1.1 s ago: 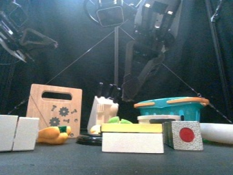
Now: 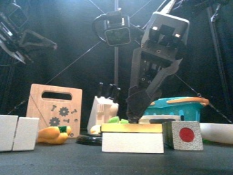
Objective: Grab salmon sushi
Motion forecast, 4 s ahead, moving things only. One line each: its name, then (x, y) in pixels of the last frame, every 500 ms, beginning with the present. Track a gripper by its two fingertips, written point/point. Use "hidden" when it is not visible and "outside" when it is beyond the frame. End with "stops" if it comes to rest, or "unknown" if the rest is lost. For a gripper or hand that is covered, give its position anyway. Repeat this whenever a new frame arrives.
wooden toolbox: (54, 111) (54, 111) (54, 111) (54, 111) (56, 111) (61, 111) (63, 111) stops
left gripper: (56, 46)/(32, 63) (48, 64)/(26, 63) (39, 82)/(16, 68) (32, 104)/(5, 98) (31, 123)/(4, 125) (30, 129)/(5, 131) (28, 129)/(3, 132) (31, 122)/(7, 125) (28, 127)/(1, 130)
right gripper: (132, 125)/(135, 124) (131, 99)/(134, 106) (132, 73)/(133, 88) (147, 68)/(147, 85) (163, 75)/(161, 92) (163, 78)/(162, 94) stops

